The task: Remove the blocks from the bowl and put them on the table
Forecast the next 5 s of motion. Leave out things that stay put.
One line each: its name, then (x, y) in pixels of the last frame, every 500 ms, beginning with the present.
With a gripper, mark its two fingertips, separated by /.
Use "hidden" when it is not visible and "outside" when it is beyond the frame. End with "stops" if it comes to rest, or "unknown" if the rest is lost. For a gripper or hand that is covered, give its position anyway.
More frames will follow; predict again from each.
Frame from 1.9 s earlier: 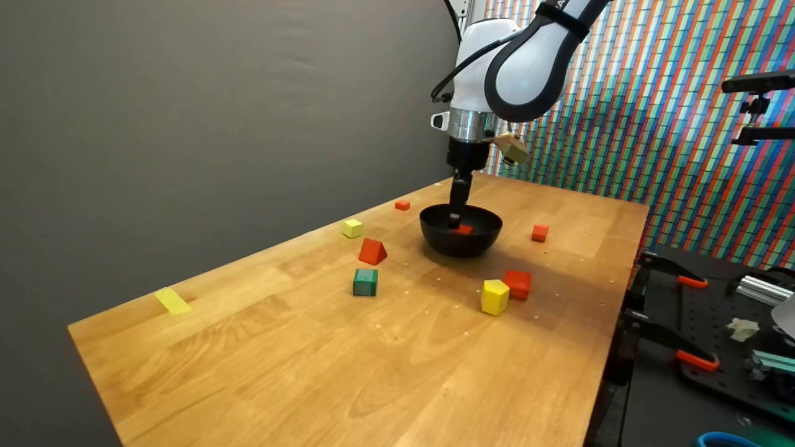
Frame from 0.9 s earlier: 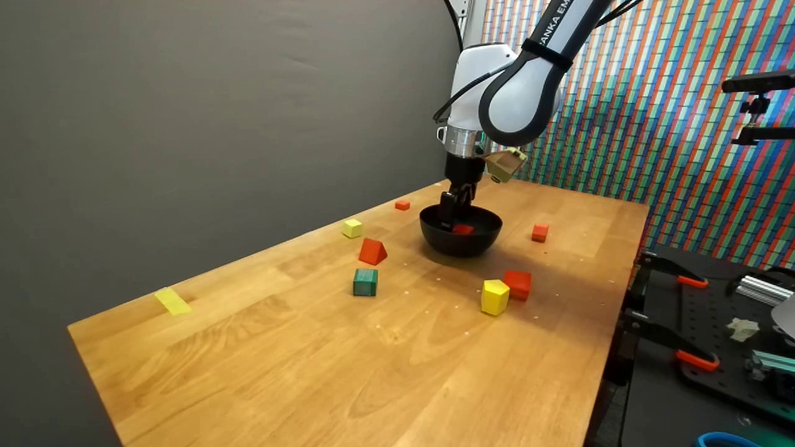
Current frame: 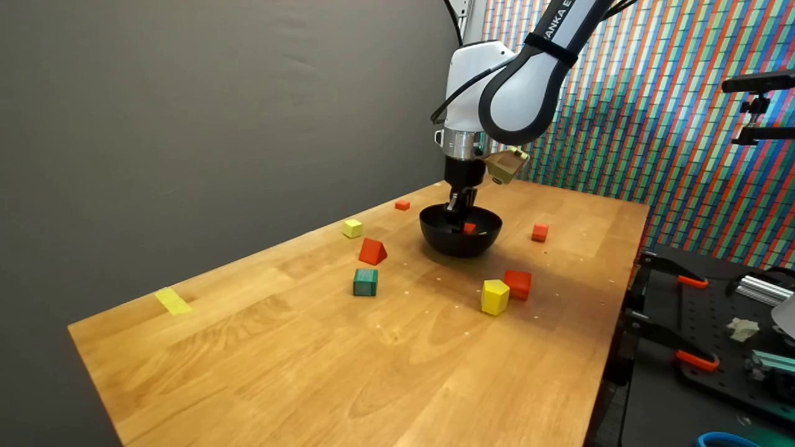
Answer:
gripper: (457, 237)/(456, 238) (461, 226)/(456, 231) (462, 219)/(458, 223) (461, 211)/(459, 214) (464, 206)/(455, 215) (467, 215)/(451, 230) (462, 225)/(447, 239) (454, 228)/(448, 234) (448, 231)/(447, 233) (453, 219)/(445, 229) (460, 217)/(448, 233)

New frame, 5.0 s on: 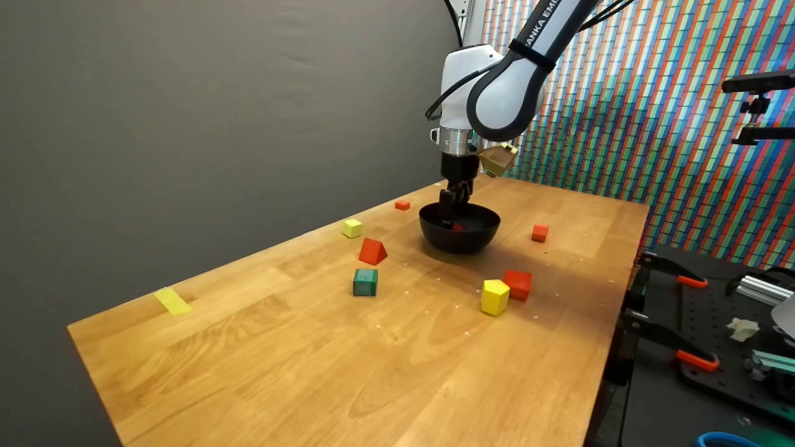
red block: (456, 228) hidden hidden hidden hidden (514, 212) (514, 221) stops
gripper: (460, 217)/(448, 233) (458, 231)/(448, 247) (452, 233)/(447, 242) (454, 202)/(448, 209) (518, 193)/(509, 198) (524, 216)/(512, 220) (509, 195)/(487, 200) (470, 161)/(453, 161) (463, 194)/(440, 194) (474, 207)/(451, 209) (479, 230)/(456, 235)

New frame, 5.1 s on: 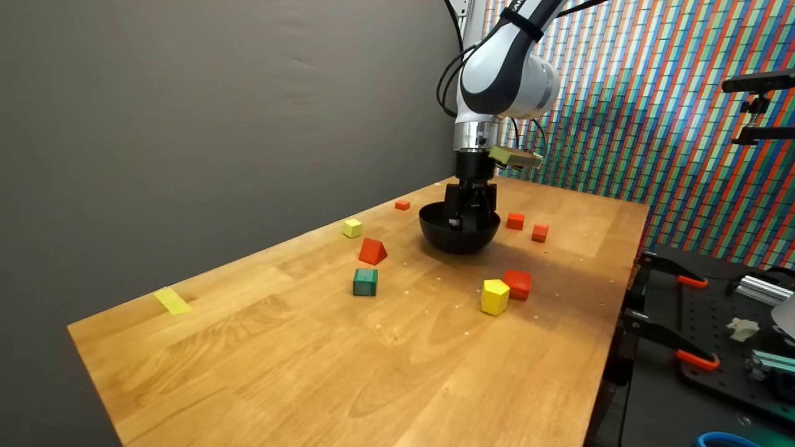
small yellow block: hidden hidden (457, 231) (457, 230) hidden hidden hidden (508, 178) (494, 197) hidden hidden
gripper: (480, 233)/(458, 238) (471, 234)/(448, 240) (456, 226)/(436, 234) (460, 220)/(440, 228) (464, 237)/(448, 245) (457, 237)/(452, 240) (466, 207)/(460, 209) (511, 180)/(505, 182) (493, 200)/(488, 202) (484, 210)/(470, 214) (484, 167)/(467, 168)

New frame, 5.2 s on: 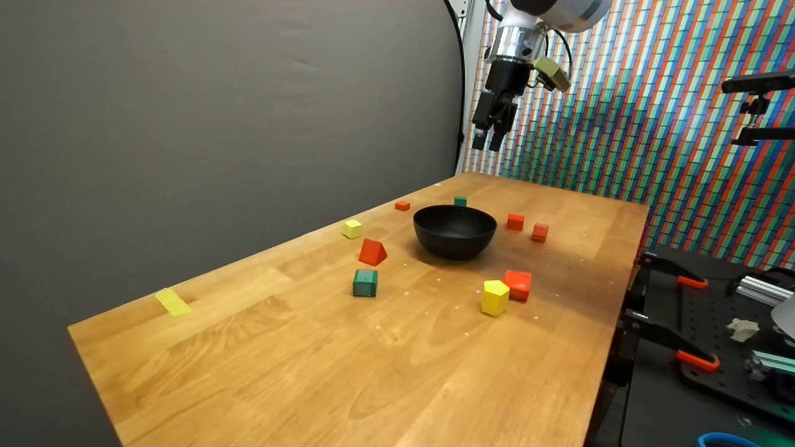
yellow block: hidden hidden hidden hidden hidden hidden hidden hidden (513, 170) (506, 180) (495, 196)
gripper: (493, 151)/(478, 150) (495, 148)/(486, 145) (478, 174)/(466, 177) (476, 211)/(463, 220) (469, 228)/(455, 238) (467, 241)/(452, 253) (460, 245)/(452, 252) (460, 219)/(451, 223) (498, 166)/(488, 169) (514, 190)/(502, 191) (498, 202)/(484, 203)

